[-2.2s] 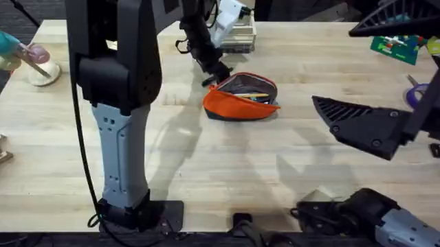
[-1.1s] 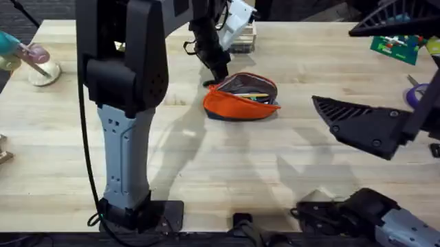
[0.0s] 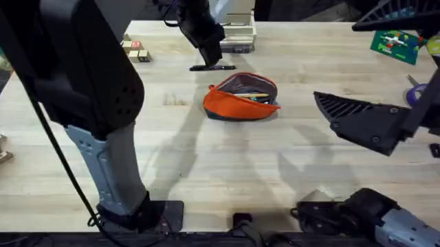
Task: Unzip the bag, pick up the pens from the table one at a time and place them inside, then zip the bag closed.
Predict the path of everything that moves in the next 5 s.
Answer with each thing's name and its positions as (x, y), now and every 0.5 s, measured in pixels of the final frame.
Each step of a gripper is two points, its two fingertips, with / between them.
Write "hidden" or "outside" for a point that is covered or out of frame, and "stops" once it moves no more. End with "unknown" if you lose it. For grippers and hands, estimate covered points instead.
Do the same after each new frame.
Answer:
black pen: (212, 68) (230, 66) (252, 71) (262, 88) (252, 97) (251, 101) stops
robot's left gripper: (213, 64)/(213, 64) (227, 62)/(227, 62) (249, 66)/(249, 66) (261, 84)/(261, 84) (247, 96)/(247, 96) (237, 83)/(248, 108) (235, 85)/(246, 111) (232, 56)/(246, 90) (203, 70)/(213, 103) (171, 65)/(182, 95) (165, 58)/(177, 89)

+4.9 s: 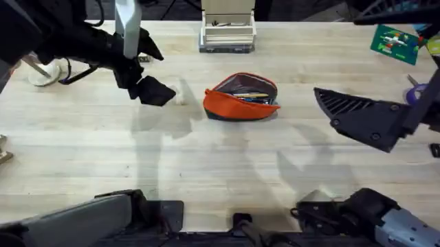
robot's left gripper: (165, 58)/(177, 89) (173, 63)/(180, 96) (176, 70)/(181, 99) (181, 77)/(183, 104) stops
robot's right gripper: (315, 87)/(354, 21) (310, 87)/(347, 23) (301, 90)/(333, 27) (255, 83)/(277, 38) (202, 69)/(230, 48) (186, 89)/(214, 67) (186, 106)/(214, 80) (181, 105)/(210, 80) (181, 97)/(211, 74) (180, 100)/(209, 77) (185, 96)/(213, 73)

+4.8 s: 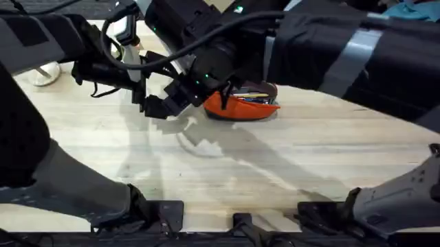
robot's left gripper: (181, 78)/(183, 104) (181, 78)/(183, 104) (181, 78)/(183, 105) (180, 80)/(182, 107) (178, 83)/(181, 109) (178, 85)/(181, 110) (178, 85)/(181, 110) (181, 81)/(184, 107) (176, 78)/(180, 104) (161, 74)/(166, 102) (160, 71)/(166, 101)
robot's right gripper: (182, 99)/(210, 75) (191, 103)/(210, 74) (189, 106)/(207, 77) (189, 104)/(207, 77) (193, 104)/(211, 78) (194, 105)/(212, 80) (194, 105)/(213, 80) (196, 97)/(218, 70) (198, 97)/(220, 70) (197, 98)/(218, 71) (194, 98)/(214, 72)

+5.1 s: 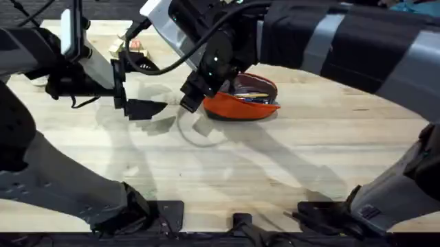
robot's left gripper: (161, 72)/(167, 101) (161, 71)/(167, 100) (161, 71)/(167, 100) (161, 71)/(167, 100) (161, 71)/(167, 100) (161, 71)/(167, 100) (161, 71)/(167, 100) (161, 72)/(167, 100) (170, 75)/(174, 102) (185, 79)/(187, 105) (194, 86)/(196, 105)
robot's right gripper: (194, 98)/(214, 72) (195, 105)/(214, 80) (196, 104)/(213, 82) (200, 99)/(209, 88) (202, 94)/(206, 90) (203, 91)/(203, 91) (203, 91)/(203, 91) (204, 89)/(204, 89) (203, 83)/(203, 83) (204, 80)/(204, 80) (205, 79)/(205, 79)

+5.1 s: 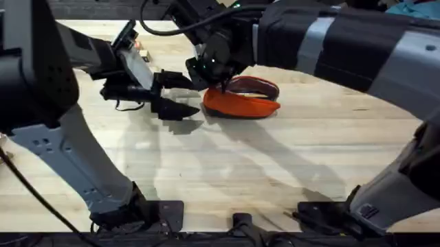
robot's left gripper: (197, 87)/(199, 105) (203, 85)/(205, 102) (210, 93)/(210, 97) (210, 95)/(210, 95) (211, 95)/(211, 95) (212, 92)/(212, 92) (212, 91)/(212, 91) (212, 94)/(212, 94) stops
robot's right gripper: (205, 79)/(205, 79) (205, 79)/(205, 79) (205, 79)/(205, 79) (207, 79)/(207, 79) (219, 80)/(220, 80) (236, 73)/(237, 73) (249, 70)/(249, 70) (280, 64)/(281, 64) (288, 67)/(288, 67) (292, 86)/(293, 86) (294, 72)/(326, 74)

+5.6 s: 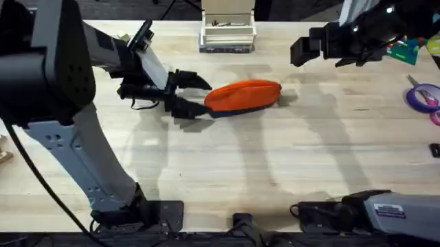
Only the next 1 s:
robot's left gripper: (211, 87)/(211, 104) (209, 89)/(210, 107) (199, 55)/(198, 83)
robot's right gripper: (300, 62)/(336, 62) (294, 65)/(331, 60) (308, 54)/(350, 48)

